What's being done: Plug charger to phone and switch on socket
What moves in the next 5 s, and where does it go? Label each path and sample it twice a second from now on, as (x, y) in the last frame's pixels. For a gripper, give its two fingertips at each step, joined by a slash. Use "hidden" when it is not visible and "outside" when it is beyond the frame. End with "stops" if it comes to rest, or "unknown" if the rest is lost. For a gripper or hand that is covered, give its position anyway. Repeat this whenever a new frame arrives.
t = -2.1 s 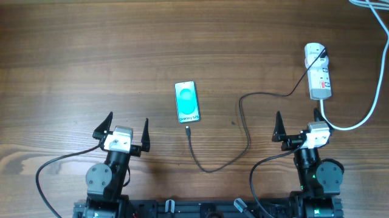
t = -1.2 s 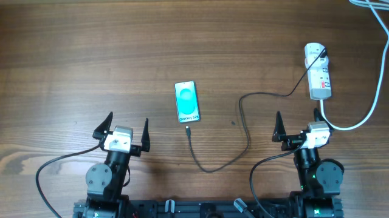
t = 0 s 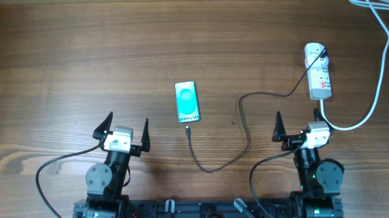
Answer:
robot's left gripper: (113, 113)/(146, 120) (113, 113)/(146, 120) (113, 113)/(146, 120) (113, 113)/(146, 120) (113, 113)/(146, 120) (109, 115)/(143, 121) (110, 82)/(147, 80) (161, 81)/(161, 81) (161, 101)/(190, 94) (173, 105)/(200, 102) (173, 118)/(193, 116)

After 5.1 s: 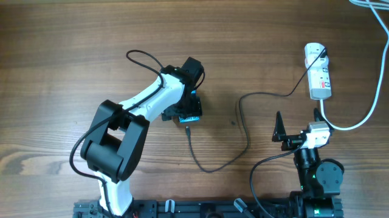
smartphone with turquoise screen: (187, 102) (186, 102) (182, 103) (175, 105) (168, 106) stops
robot's left gripper: (172, 117)/(195, 115) (177, 109)/(200, 105) (169, 120)/(191, 116) (154, 114)/(179, 105) (154, 114)/(179, 104) (153, 111)/(178, 102) (157, 112)/(177, 105) (160, 113)/(178, 103) (160, 115)/(180, 98) (163, 118)/(187, 106) (161, 121)/(184, 108)
robot's right gripper: (279, 113)/(313, 109) (279, 113)/(313, 109) (279, 113)/(313, 109) (279, 113)/(313, 109) (279, 113)/(313, 109) (279, 113)/(313, 109) (279, 113)/(313, 109) (279, 113)/(313, 109) (279, 113)/(313, 109) (279, 113)/(313, 109) (266, 118)/(298, 108)

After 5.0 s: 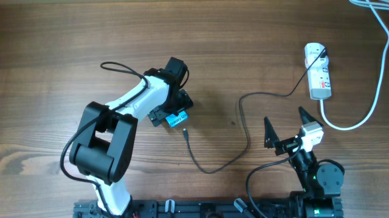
smartphone with turquoise screen: (168, 107) (166, 109) (164, 110) (168, 111) (176, 112) (181, 114) (183, 116) (174, 104) (171, 82) (174, 72) (174, 74)
robot's left gripper: (161, 121)/(184, 108) (157, 115)/(176, 102) (157, 117)/(175, 105) (167, 117)/(181, 106) (174, 118)/(188, 106) (179, 120)/(194, 110) (180, 122)/(201, 110) (178, 109)/(196, 98) (173, 81)/(184, 77) (167, 79)/(176, 73) (166, 79)/(176, 74)
robot's right gripper: (266, 118)/(298, 108) (269, 98)/(301, 86) (255, 93)/(276, 89) (242, 106)/(259, 108) (194, 119)/(208, 118) (183, 118)/(193, 118) (190, 120)/(191, 120) (183, 108)/(184, 108) (183, 92)/(183, 92) (187, 82)/(187, 82) (186, 84)/(186, 84)

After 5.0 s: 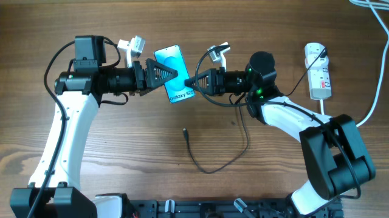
smartphone with turquoise screen: (174, 74) (177, 77) (177, 81) (177, 85) (177, 83) (177, 78) (174, 85) (171, 99) (169, 113) (162, 118) (150, 111)
robot's left gripper: (166, 79)/(176, 74) (170, 81)/(179, 76) (177, 82)/(186, 78) (178, 82)/(186, 79) (180, 82)/(185, 80) (181, 81)/(183, 81) (170, 88)/(170, 88) (159, 114)/(159, 114) (170, 127)/(173, 126) (160, 107)/(160, 106) (147, 106)/(147, 105)
robot's right gripper: (186, 84)/(186, 84) (187, 91)/(187, 91) (188, 94)/(188, 94) (188, 98)/(188, 98) (188, 95)/(188, 95) (187, 90)/(187, 90) (187, 89)/(187, 94) (189, 101)/(201, 112) (200, 112)/(217, 121) (183, 124)/(196, 120) (183, 138)/(191, 135)

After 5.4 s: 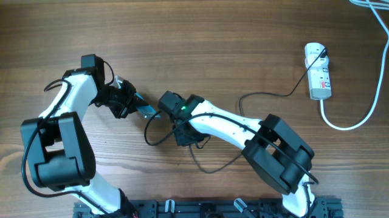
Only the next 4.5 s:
smartphone with turquoise screen: (140, 105) (140, 105) (140, 105) (150, 97) (152, 83) (152, 86) (171, 89) (171, 87) stops
black charging cable: (244, 123) (252, 120) (253, 121) (252, 117) (237, 111) (236, 113) (238, 114) (239, 113) stops
robot's left gripper: (147, 106)/(147, 105) (147, 106)/(147, 105) (147, 106)/(147, 105) (156, 97)/(156, 97) (161, 81)/(161, 81) (160, 85)/(160, 85) (181, 90)/(181, 89) (181, 87)/(181, 87) stops
robot's right gripper: (189, 141)/(193, 140) (216, 130)/(224, 130) (213, 137)/(218, 137) (207, 128)/(207, 128) (174, 122)/(174, 122) (175, 131)/(175, 131) (179, 133)/(179, 133) (181, 132)/(181, 132) (183, 129)/(183, 129) (180, 126)/(180, 126)

